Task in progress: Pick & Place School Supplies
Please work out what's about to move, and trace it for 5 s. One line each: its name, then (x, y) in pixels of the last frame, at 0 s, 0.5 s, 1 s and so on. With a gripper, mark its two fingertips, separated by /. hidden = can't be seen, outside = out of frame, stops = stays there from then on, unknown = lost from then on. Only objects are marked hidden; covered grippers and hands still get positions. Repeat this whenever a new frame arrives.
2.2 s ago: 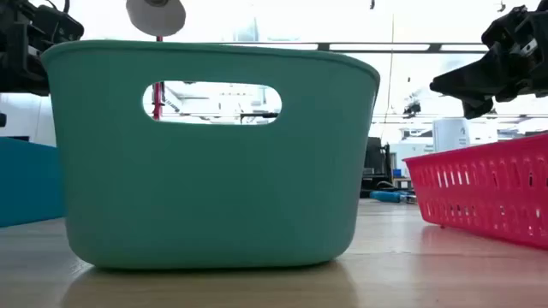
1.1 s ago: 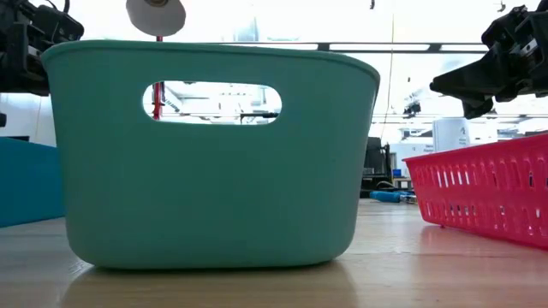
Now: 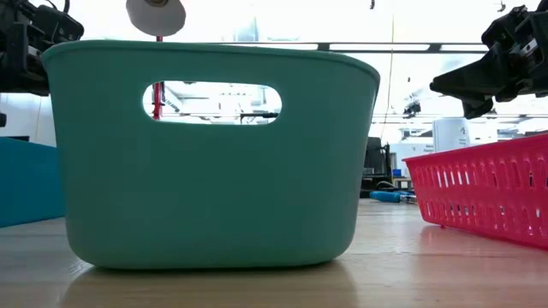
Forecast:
left gripper: (107, 84)/(110, 82) (107, 84)/(110, 82) (107, 84)/(110, 82) (107, 85)/(110, 82) (108, 90)/(113, 84) (109, 100)/(118, 88) (109, 100)/(118, 88) (110, 96)/(120, 84) (122, 94)/(132, 81) (142, 97)/(153, 83) (173, 102)/(181, 88)

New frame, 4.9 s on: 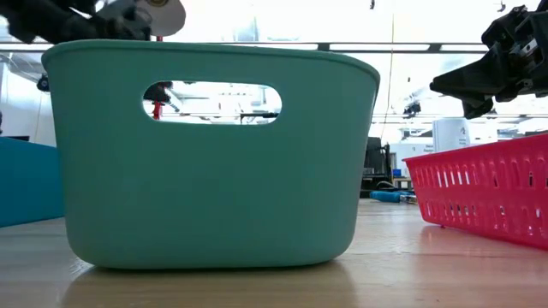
left gripper: (170, 100)/(177, 86) (183, 109)/(194, 96) (185, 115)/(197, 103) (193, 114)/(202, 106) (193, 122)/(200, 118) (194, 125)/(204, 120) (195, 127)/(207, 122) (173, 131)/(193, 127) (166, 133)/(190, 127) (154, 148)/(178, 144) (144, 161)/(168, 158)
right gripper: (430, 87)/(433, 80) (430, 87)/(433, 80) (430, 87)/(433, 80) (430, 87)/(433, 80) (430, 87)/(433, 80) (427, 84)/(430, 77) (425, 80)/(426, 74) (424, 72)/(425, 62) (406, 37)/(408, 27) (348, 46)/(350, 37) (290, 70)/(290, 61)

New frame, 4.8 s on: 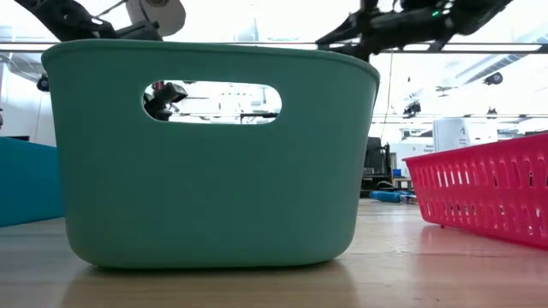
left gripper: (147, 157)/(171, 153) (140, 169)/(164, 165) (139, 169)/(163, 165) (140, 169)/(164, 165) (152, 174)/(177, 169) (167, 190)/(193, 185) (184, 188)/(207, 182) (196, 191)/(218, 184) (198, 197)/(221, 190) (193, 200)/(216, 194) (193, 201)/(208, 197)
right gripper: (313, 52)/(315, 43) (255, 97)/(253, 88) (230, 134)/(223, 127) (230, 110)/(226, 103) (279, 110)/(274, 92) (299, 127)/(292, 113) stops

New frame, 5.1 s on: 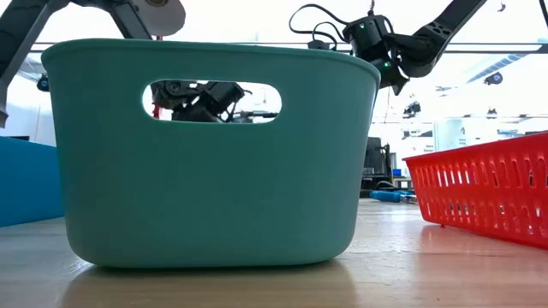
left gripper: (193, 201)/(206, 198) (187, 199)/(199, 196) (181, 196)/(192, 194) (182, 195)/(193, 192) (196, 194)/(207, 190) (209, 193)/(222, 189) (225, 176)/(244, 168) (234, 135)/(247, 126) (231, 143)/(245, 135) (226, 165)/(243, 157) (221, 187)/(241, 179)
right gripper: (299, 127)/(292, 113) (299, 127)/(292, 113) (299, 127)/(292, 114) (299, 128)/(292, 114) (299, 128)/(292, 114) (299, 128)/(291, 115) (299, 130)/(290, 117) (300, 144)/(290, 131) (293, 160)/(281, 148) (284, 176)/(271, 166) (275, 192)/(261, 183)

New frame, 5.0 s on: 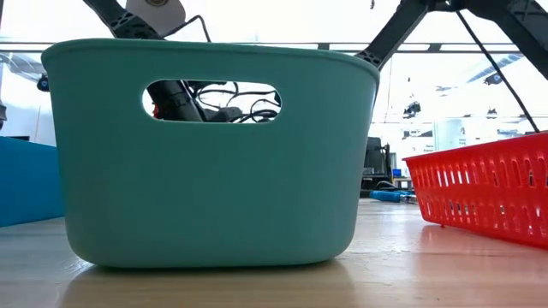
left gripper: (221, 187)/(241, 179) (219, 189)/(240, 181) (218, 190)/(237, 183) (215, 193)/(232, 186) (213, 195)/(227, 190) (214, 195)/(224, 191) stops
right gripper: (275, 192)/(261, 183) (272, 192)/(260, 185) (269, 192)/(260, 187) (267, 192)/(260, 188) (266, 192)/(260, 188) (266, 192)/(260, 188) (266, 192)/(260, 188) (266, 192)/(260, 188) (270, 192)/(262, 188) (287, 182)/(278, 178) (311, 148)/(303, 142)

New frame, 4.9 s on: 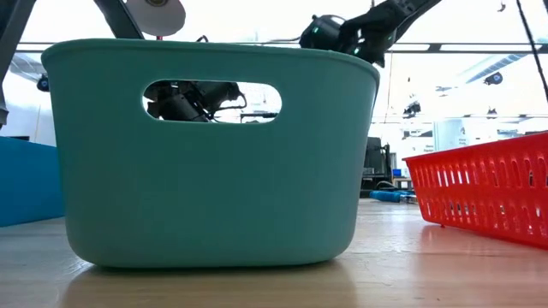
left gripper: (215, 195)/(221, 192) (218, 194)/(224, 191) (249, 171)/(254, 168) (266, 118)/(269, 115) (265, 111)/(269, 108) (261, 118)/(265, 114) (258, 124)/(262, 121) (255, 125)/(259, 123) (265, 120)/(268, 112) (262, 130)/(268, 117) (247, 147)/(259, 128)
right gripper: (309, 155)/(301, 150) (319, 120)/(313, 113) (328, 111)/(323, 103) (330, 110)/(325, 103) (335, 129)/(326, 123) (342, 153)/(328, 148) (348, 177)/(330, 174) (346, 176)/(327, 173) (345, 176)/(326, 173) (345, 179)/(327, 175) (347, 189)/(328, 185)

